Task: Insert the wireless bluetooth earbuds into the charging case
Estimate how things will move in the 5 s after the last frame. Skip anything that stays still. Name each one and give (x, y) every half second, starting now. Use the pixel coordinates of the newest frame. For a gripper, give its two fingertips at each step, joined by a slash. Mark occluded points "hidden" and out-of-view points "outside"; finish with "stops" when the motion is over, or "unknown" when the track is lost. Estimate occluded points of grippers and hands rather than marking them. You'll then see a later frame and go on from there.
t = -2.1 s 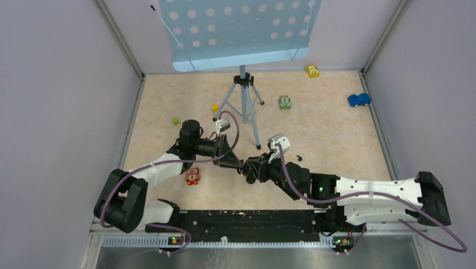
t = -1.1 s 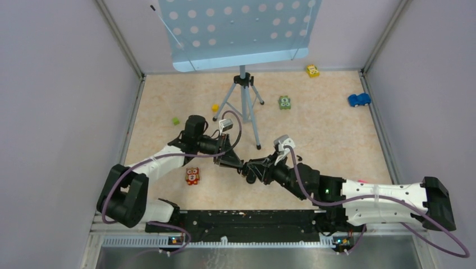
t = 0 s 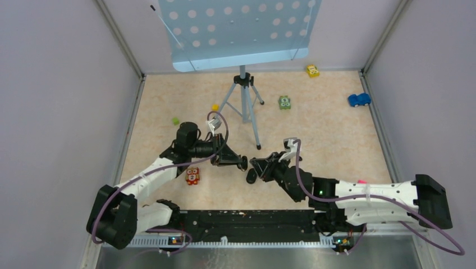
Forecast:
black earbud: (252, 161) (249, 164) (245, 167) (247, 167) (247, 163) (246, 162) (243, 163) (242, 163) hidden hidden hidden
robot's right gripper: (252, 160)/(254, 159) (245, 163)/(247, 163) (247, 165)/(249, 163) (246, 170)/(248, 168) (249, 162)/(251, 162) (247, 161)/(250, 161) (245, 162)/(247, 162) stops

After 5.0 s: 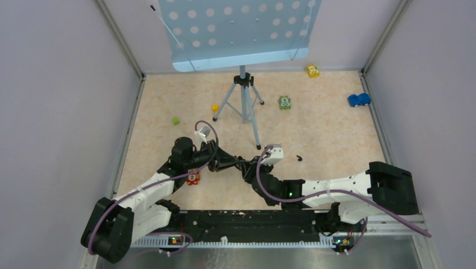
open black charging case: (240, 162) (240, 162) (242, 164) (242, 165) (242, 165) (242, 164) (240, 164) (224, 158) (208, 151) (210, 155) (210, 155)
robot's left gripper: (238, 162)/(239, 160) (238, 162)/(239, 160) (239, 164)/(240, 161) (239, 163)/(240, 161) (239, 164)/(240, 162) (239, 165)/(240, 162) (238, 164)/(240, 162) (221, 157)/(223, 154) (205, 149)/(207, 146) (207, 153)/(208, 151) (207, 153)/(209, 151)
robot's right gripper: (242, 161)/(244, 161) (242, 160)/(244, 161) (243, 161)/(245, 161) (243, 161)/(245, 162) (242, 163)/(245, 163) (240, 165)/(245, 164) (239, 166)/(251, 164) (248, 163)/(258, 162) (222, 173)/(229, 171) (225, 175)/(232, 173) (228, 175)/(233, 173)

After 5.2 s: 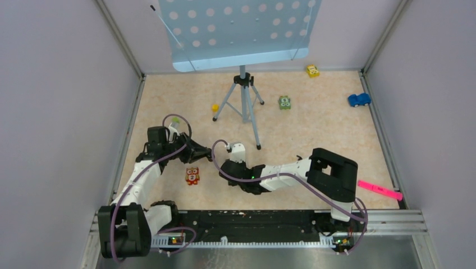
open black charging case: (210, 155) (211, 155) (222, 163) (236, 169) stops
robot's left gripper: (207, 153)/(209, 150) (208, 154)/(210, 151) (223, 163)/(225, 160) (234, 167)/(236, 165) stops
robot's right gripper: (229, 174)/(231, 174) (232, 173)/(233, 173) (256, 165)/(257, 165) (281, 171)/(282, 171) (275, 171)/(278, 172) (268, 169)/(271, 170) (271, 166)/(275, 167) (279, 171)/(283, 172) (270, 169)/(275, 170) (263, 167)/(268, 168) (262, 167)/(269, 167)

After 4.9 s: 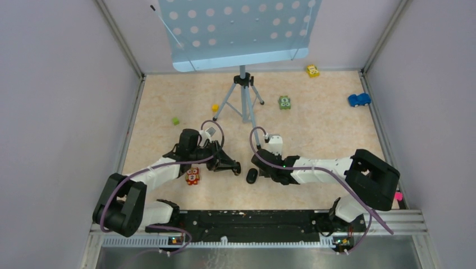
open black charging case: (237, 169) (237, 169) (237, 168) (243, 164) (250, 161) (252, 161) (254, 162) (256, 167) stops
black earbud: hidden hidden hidden (271, 160) (269, 162) (265, 166) (261, 170) (259, 170) (262, 175) stops
robot's left gripper: (235, 166)/(237, 164) (235, 167)/(237, 165) (235, 166)/(237, 164) (238, 163)/(240, 162) (252, 160)/(254, 160) (252, 160)/(254, 160) (252, 161)/(254, 162) (255, 167)/(256, 166) stops
robot's right gripper: (262, 167)/(269, 167) (261, 166)/(268, 165) (263, 164)/(264, 164) (269, 162)/(270, 162) (271, 171)/(272, 172) (262, 175)/(263, 176) (261, 170)/(262, 171) (259, 170)/(259, 171) (262, 175)/(263, 176) stops

